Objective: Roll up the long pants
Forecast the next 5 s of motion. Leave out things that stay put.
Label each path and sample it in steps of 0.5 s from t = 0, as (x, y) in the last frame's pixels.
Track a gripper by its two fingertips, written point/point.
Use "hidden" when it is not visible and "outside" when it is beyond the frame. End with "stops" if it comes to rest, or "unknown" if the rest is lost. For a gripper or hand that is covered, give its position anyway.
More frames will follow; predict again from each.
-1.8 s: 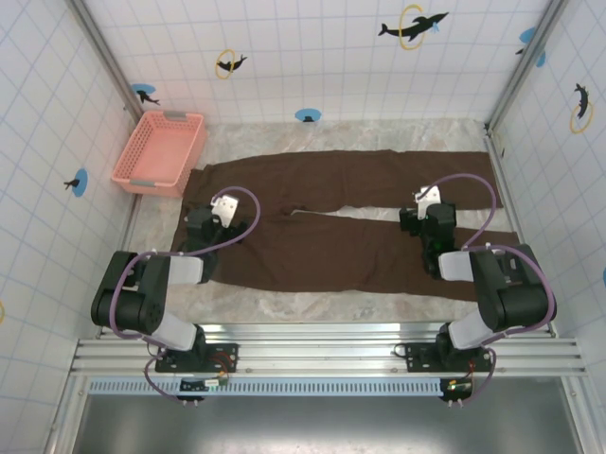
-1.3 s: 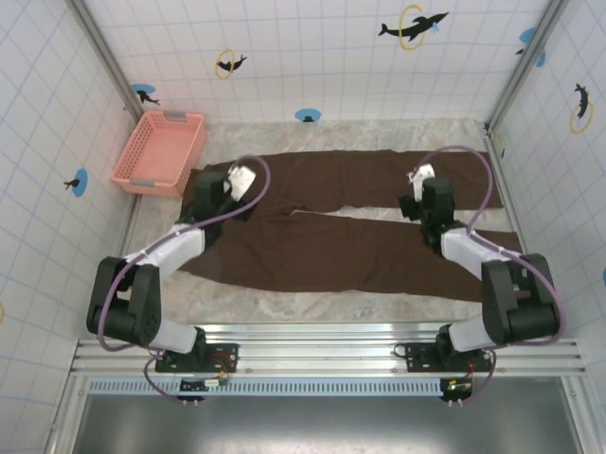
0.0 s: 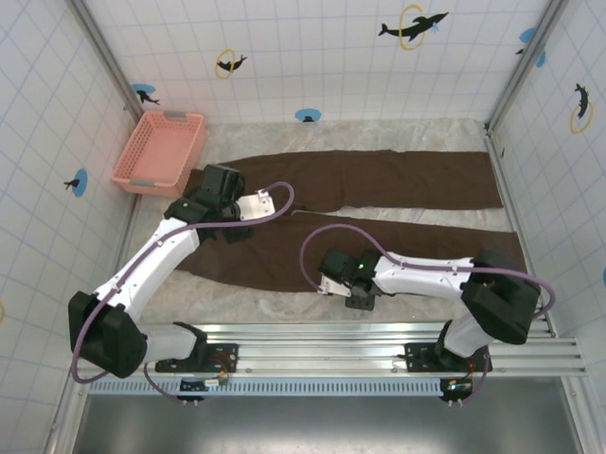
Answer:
brown long pants: (343, 223) (343, 221) (343, 218) (343, 214) (343, 213) (347, 205) (349, 201) (350, 199) stops
robot's left gripper: (240, 192)/(249, 226) (240, 201)/(249, 235) (257, 217)/(263, 251) (270, 243)/(273, 276) (278, 262)/(278, 272) (279, 212)/(279, 213) (280, 169)/(280, 169) (276, 156)/(276, 157) (268, 139)/(276, 166) (264, 119)/(275, 147) (250, 110)/(265, 138)
robot's right gripper: (359, 301)/(361, 282) (359, 282)/(359, 282) (355, 242)/(356, 241) (354, 242)/(354, 241) (357, 238)/(357, 237) (366, 217)/(366, 217) (358, 186)/(358, 185) (348, 154)/(349, 153) (346, 158)/(360, 139) (374, 161)/(396, 141) (371, 247)/(388, 227)

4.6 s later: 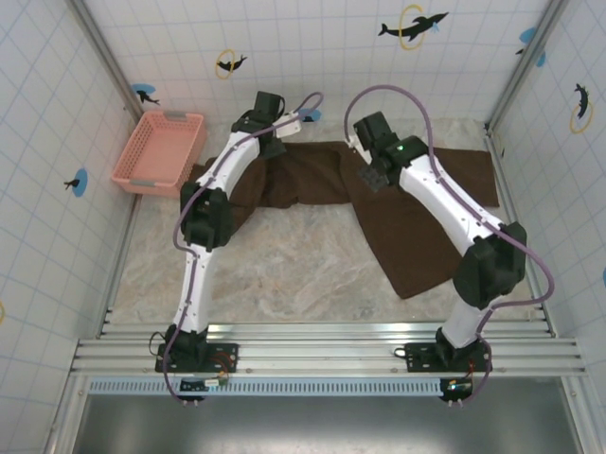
brown long pants: (350, 197) (349, 195) (348, 194) (347, 192) (341, 184) (336, 179) stops
robot's left gripper: (263, 118)/(274, 146) (249, 110)/(265, 138) (259, 123)/(273, 150) (262, 129)/(275, 156) (256, 117)/(270, 145) (253, 118)/(270, 144) (250, 151)/(268, 174) (227, 160)/(249, 184) (220, 212)/(236, 231) (225, 233)/(238, 249) (226, 235)/(227, 235)
robot's right gripper: (374, 174)/(396, 154) (375, 255)/(392, 236) (376, 269)/(390, 256) (391, 258)/(392, 258) (421, 191)/(422, 191) (443, 166)/(445, 166) (443, 145)/(461, 141) (440, 155)/(464, 150) (426, 167)/(450, 165) (423, 166)/(447, 165) (421, 171)/(445, 170)

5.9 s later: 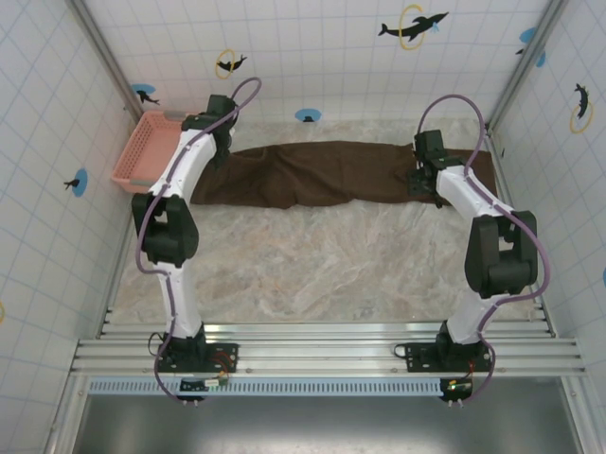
robot's left gripper: (198, 156)/(199, 156) (190, 166)/(192, 168) (180, 148)/(200, 161) (183, 153)/(209, 169) (195, 167)/(221, 181) (219, 165)/(243, 182) (220, 168)/(244, 185) (219, 164)/(243, 182) (219, 166)/(242, 184) (215, 169)/(239, 187) (226, 171)/(251, 186)
robot's right gripper: (415, 185)/(438, 182) (417, 192)/(440, 187) (399, 179)/(419, 171) (390, 180)/(407, 173) (395, 178)/(406, 173) (405, 175)/(407, 174) (431, 165)/(432, 164) (487, 143)/(492, 142) (478, 152)/(501, 147) (438, 152)/(464, 148) (420, 173)/(443, 169)

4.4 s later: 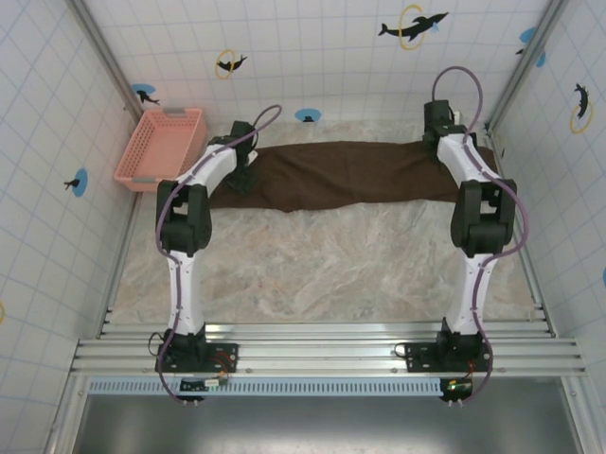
brown long pants: (344, 176) (344, 176) (343, 188) (341, 212) (340, 221) stops
robot's left gripper: (215, 170)/(239, 188) (225, 172)/(250, 187) (225, 176)/(250, 191) (215, 222)/(240, 238) (228, 197)/(253, 216) (250, 195)/(271, 216) (252, 198)/(273, 219) (254, 201)/(275, 222) (255, 203)/(275, 224) (255, 205)/(275, 227) (253, 213)/(273, 234)
robot's right gripper: (450, 154)/(477, 150) (419, 175)/(443, 170) (424, 189)/(447, 185) (436, 229)/(460, 225) (477, 226)/(506, 229) (475, 231)/(496, 240) (472, 226)/(491, 235) (484, 215)/(501, 225) (485, 215)/(491, 219) (503, 200)/(504, 201) (502, 187)/(523, 199)

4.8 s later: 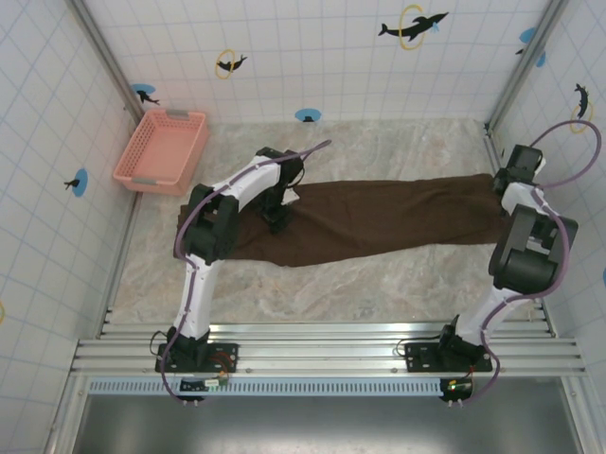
robot's left gripper: (253, 212)/(273, 233) (259, 211)/(279, 233) (266, 212)/(285, 234) (267, 209)/(286, 232) (269, 209)/(287, 232) (269, 214)/(287, 236) stops
robot's right gripper: (503, 182)/(521, 191) (505, 203)/(525, 220) (492, 220)/(504, 237) (497, 219)/(506, 233) (516, 212)/(518, 216) (512, 216)/(523, 232) (510, 218)/(518, 231) (511, 215)/(513, 219) (515, 218)/(517, 222) (510, 218)/(516, 231) (507, 216)/(511, 225)

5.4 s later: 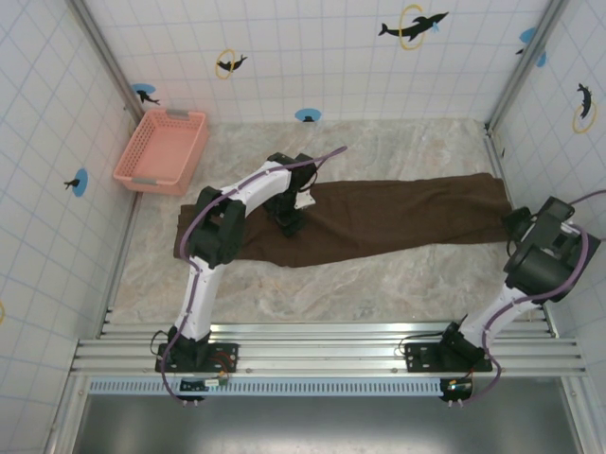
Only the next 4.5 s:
robot's left gripper: (271, 214)/(288, 237) (272, 215)/(289, 237) (272, 215)/(289, 238) (273, 216)/(290, 238) (273, 216)/(290, 238) (273, 216)/(290, 238) (280, 215)/(299, 235) (313, 224)/(333, 242) stops
robot's right gripper: (509, 218)/(510, 221) (525, 219)/(527, 221) (505, 235)/(514, 253) (504, 233)/(512, 251) (511, 226)/(515, 238) (509, 220)/(510, 223) (510, 166)/(512, 169) (518, 155)/(520, 158) (527, 153)/(529, 156) (510, 183)/(520, 198)

